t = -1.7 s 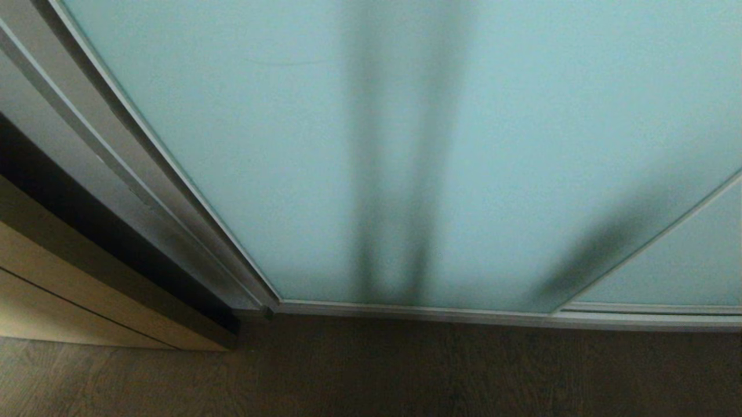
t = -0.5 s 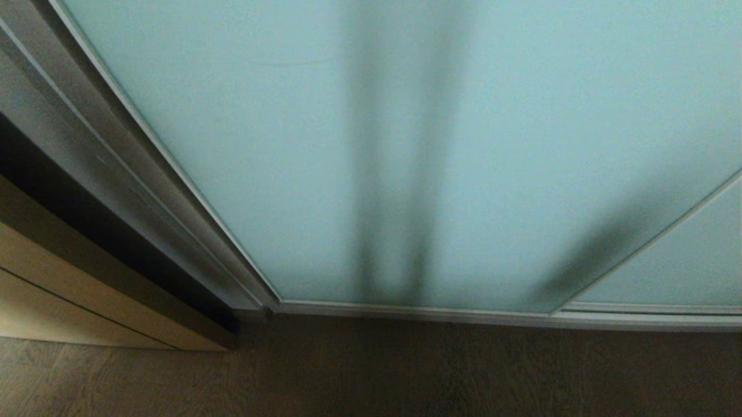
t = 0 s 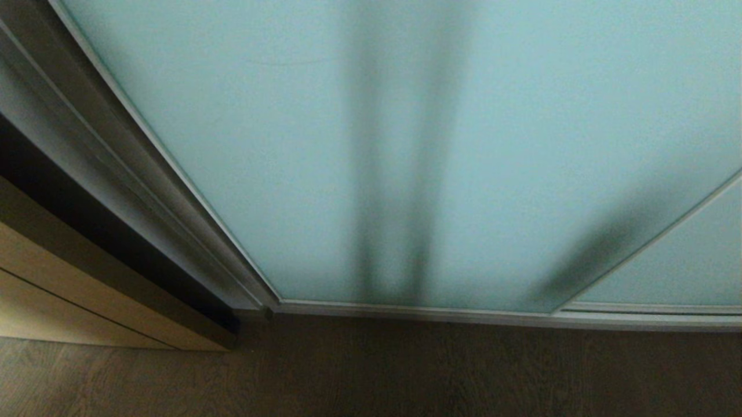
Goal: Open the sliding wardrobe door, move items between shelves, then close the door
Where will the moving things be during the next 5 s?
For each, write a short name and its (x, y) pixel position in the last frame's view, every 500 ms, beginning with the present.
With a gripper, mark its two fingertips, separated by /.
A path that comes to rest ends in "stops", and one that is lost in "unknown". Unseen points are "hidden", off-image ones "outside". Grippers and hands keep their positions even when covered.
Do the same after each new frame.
frosted glass sliding door: (431, 139) (431, 139) (431, 139) (431, 139) (431, 139) (431, 139) (432, 139) (434, 139) (437, 139) (454, 141) (471, 142)
robot's left gripper: outside outside (54, 32)/(55, 31) (47, 32)/(49, 32) (53, 34)/(55, 34) (26, 24)/(27, 24) (24, 43)/(26, 43) (62, 63)/(64, 62) (84, 57)/(85, 57) (118, 63)/(119, 63) (154, 30)/(155, 30)

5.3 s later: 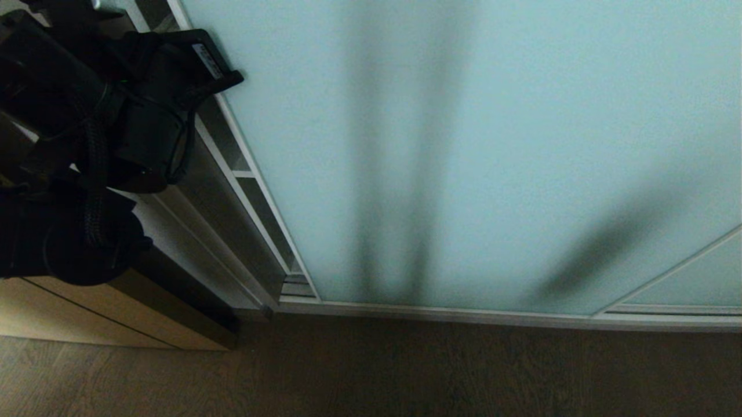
frosted glass sliding door: (483, 144) (517, 148) (554, 153) (589, 159) (629, 172) (650, 199) (664, 231) (677, 260) (687, 276) (692, 283) (693, 285)
robot's left gripper: (194, 27)/(195, 26) (263, 39)/(264, 39) (342, 66)/(344, 66) (416, 77)/(417, 77) (507, 108)/(508, 108) (494, 79)/(496, 79) (231, 50)/(232, 50) outside/(0, 140) outside outside outside

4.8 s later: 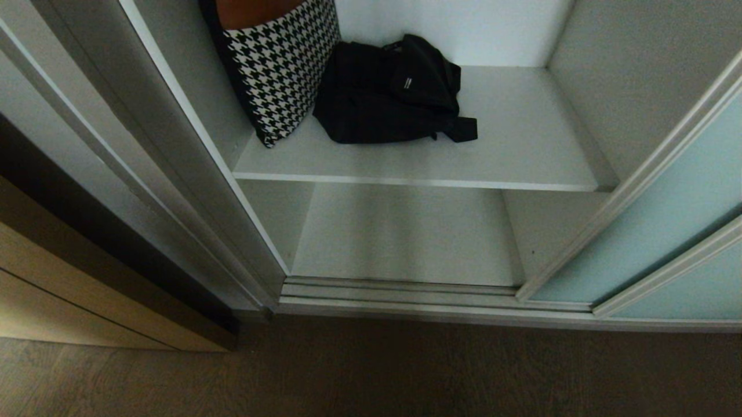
frosted glass sliding door: (693, 285) (693, 285) (693, 285) (693, 285) (694, 289) (696, 300) stops
robot's left gripper: outside outside outside outside outside outside outside outside outside outside (41, 66)/(42, 67)

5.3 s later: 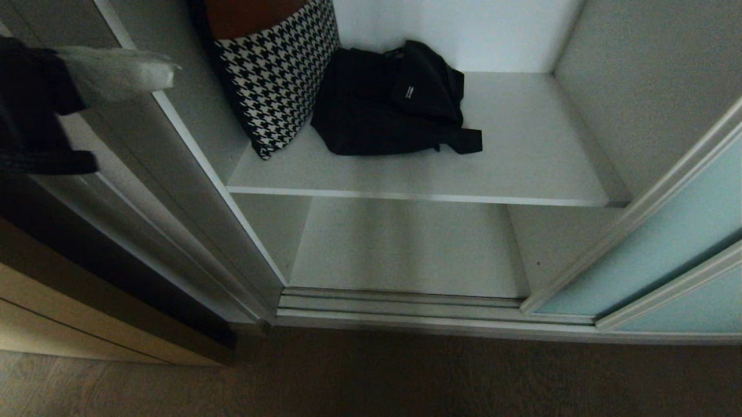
robot's left gripper: (168, 66)/(169, 66) (314, 134)/(315, 134) (357, 157)/(358, 156) (355, 147)/(356, 147) (334, 161)/(359, 141) (334, 153)/(368, 119) (346, 171)/(382, 137) (338, 150)/(373, 114) (348, 148)/(388, 120) (344, 141)/(383, 114) (347, 135)/(371, 118)

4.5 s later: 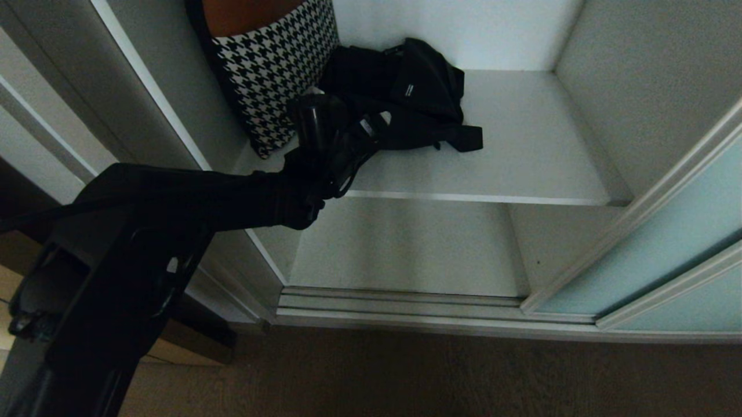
black bag: (392, 100) (391, 100) (398, 100) (409, 101) (417, 105) (414, 117) (413, 124) stops
robot's left gripper: (344, 140)/(382, 113) (347, 135)/(369, 120) (357, 131)/(357, 131) (364, 112)/(364, 112) (389, 102)/(390, 101) (366, 88)/(367, 87) (368, 110)/(369, 109) (373, 145)/(393, 127) (368, 179)/(402, 150) (378, 179)/(414, 146) (378, 182)/(413, 151)

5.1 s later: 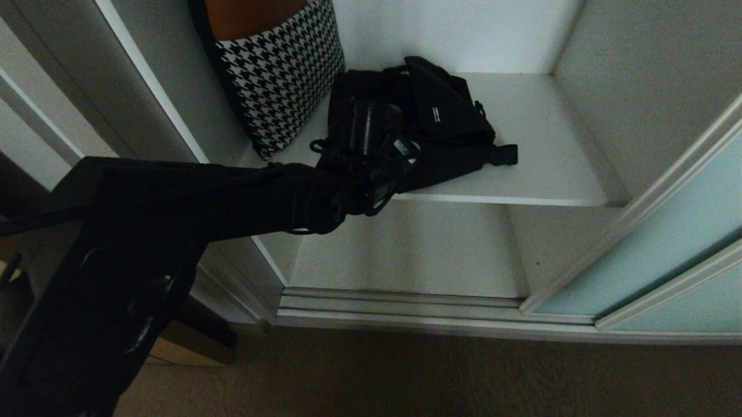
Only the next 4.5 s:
black bag: (413, 124) (412, 123) (408, 124) (404, 126) (390, 132) (345, 146) (299, 160) (245, 183) (174, 211) (146, 255)
robot's left gripper: (378, 181)/(410, 152) (387, 172)/(396, 164) (384, 153)/(388, 150) (367, 123)/(371, 121) (345, 110)/(351, 109) (301, 97)/(307, 96) (234, 96)/(240, 96) (133, 124)/(140, 124) (62, 137)/(70, 136) (44, 175)/(52, 175)

